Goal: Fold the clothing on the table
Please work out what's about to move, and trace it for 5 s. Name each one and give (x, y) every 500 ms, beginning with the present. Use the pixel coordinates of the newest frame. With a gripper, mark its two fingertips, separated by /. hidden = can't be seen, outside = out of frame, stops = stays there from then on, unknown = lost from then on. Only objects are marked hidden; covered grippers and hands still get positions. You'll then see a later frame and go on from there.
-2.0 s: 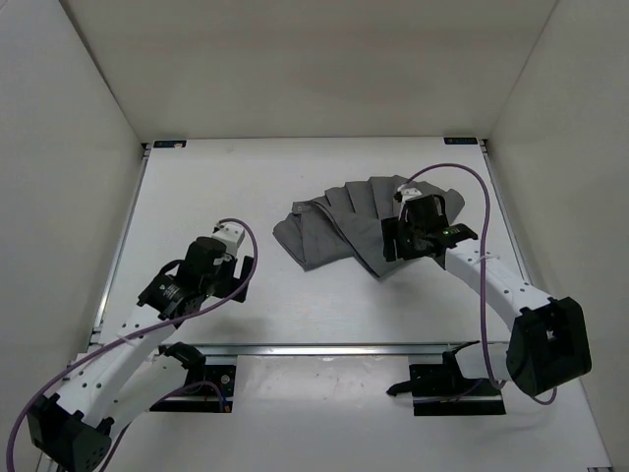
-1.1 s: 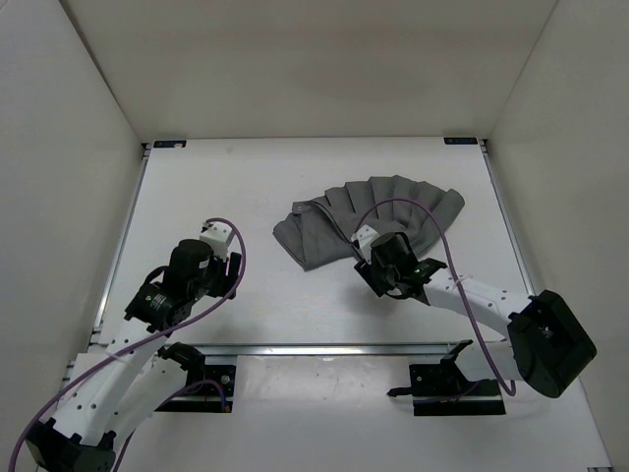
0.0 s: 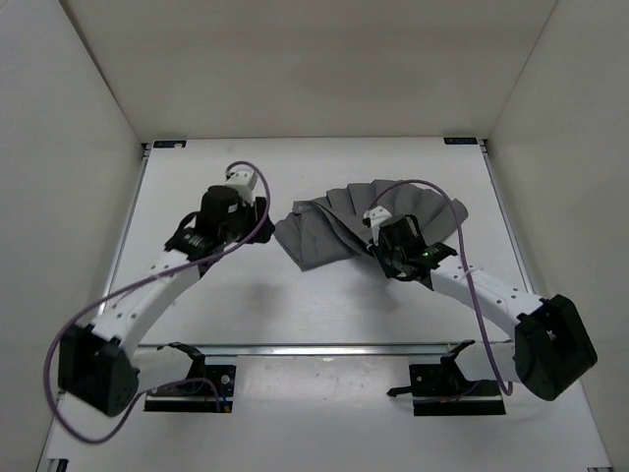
grey pleated skirt: (368, 223) (369, 225) (369, 225) (369, 226) (357, 230) (340, 235) (329, 247) (329, 272) (329, 272) (332, 238) (336, 171)
robot's left gripper: (252, 225)/(272, 228) (286, 192)/(303, 192) (287, 204)/(302, 203) (298, 205)/(303, 204) (293, 188)/(293, 188) (259, 151)/(259, 151) (261, 215)/(261, 215) (267, 256)/(279, 254) (267, 263)/(280, 262) (282, 226)/(282, 226) (251, 95)/(251, 95)
robot's right gripper: (382, 264)/(382, 264) (380, 267)/(380, 267) (380, 269)/(380, 269) (380, 268)/(380, 268) (386, 256)/(386, 256) (405, 214)/(405, 214) (385, 233)/(385, 233) (386, 270)/(386, 270) (385, 269)/(385, 269) (380, 252)/(380, 252) (397, 118)/(397, 118)

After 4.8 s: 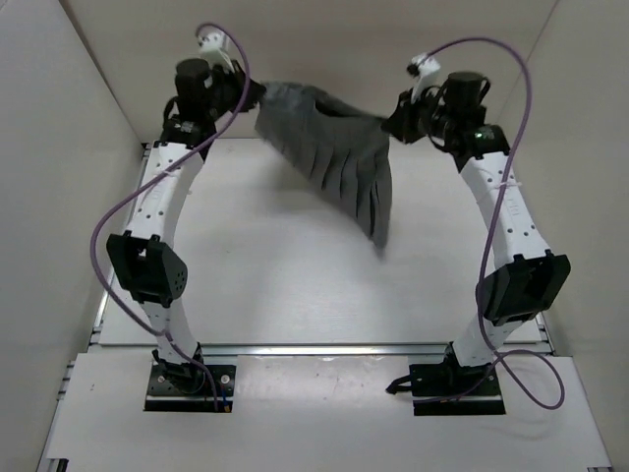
grey pleated skirt: (338, 151) (334, 199) (329, 229) (327, 242) (328, 245) (330, 241) (333, 235) (337, 228) (341, 220) stops
robot's left gripper: (261, 89)/(261, 88) (267, 221)/(267, 220) (270, 260)/(271, 260) (265, 281)/(266, 281) (263, 280)/(264, 280) (261, 225)/(262, 225) (258, 185)/(259, 185) (253, 178)/(268, 174) (252, 239)/(267, 234) (258, 248)/(274, 243) (267, 248)/(274, 245)
robot's right gripper: (384, 126)/(384, 126) (378, 224)/(378, 224) (377, 270)/(377, 270) (372, 298)/(372, 298) (380, 298)/(380, 298) (387, 231)/(387, 231) (386, 192)/(386, 192) (394, 183)/(405, 182) (404, 215)/(417, 218) (406, 209)/(421, 214) (405, 220)/(424, 230)

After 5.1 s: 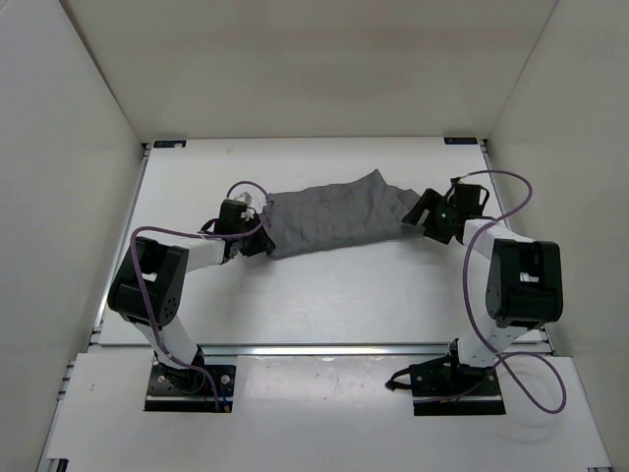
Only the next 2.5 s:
grey pleated skirt: (343, 216) (342, 216) (325, 217) (302, 223) (298, 225) (300, 220)
robot's left gripper: (267, 248)/(274, 245) (270, 247)/(272, 246) (272, 247)/(272, 247) (272, 249)/(272, 249) (271, 251)/(271, 251) (252, 246)/(270, 239)
robot's right gripper: (405, 220)/(423, 231) (411, 228)/(411, 228) (356, 203)/(356, 203) (285, 235)/(285, 235) (269, 244)/(269, 244) (275, 239)/(286, 230)

